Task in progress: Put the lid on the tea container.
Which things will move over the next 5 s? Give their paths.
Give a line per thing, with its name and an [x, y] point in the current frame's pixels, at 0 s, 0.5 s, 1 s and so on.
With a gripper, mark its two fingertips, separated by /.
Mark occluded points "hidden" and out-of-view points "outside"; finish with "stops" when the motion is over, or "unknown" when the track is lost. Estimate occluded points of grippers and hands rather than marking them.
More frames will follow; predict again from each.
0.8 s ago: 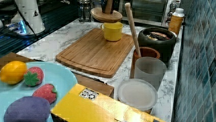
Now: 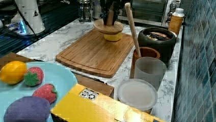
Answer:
wooden lid with handle: [108, 25] [111, 27] [121, 20] [133, 12] [142, 10] [149, 19] [155, 27] [159, 28] [158, 29] stops
gripper: [105, 24]/[113, 25] [107, 27]/[115, 26] [116, 20]/[125, 19] [128, 12]/[137, 11] [137, 10]/[146, 9] [145, 19]/[153, 18] [152, 27]/[160, 26] [156, 29]/[163, 28] [154, 29]/[163, 28] [153, 28]/[164, 27] [152, 26]/[165, 25]

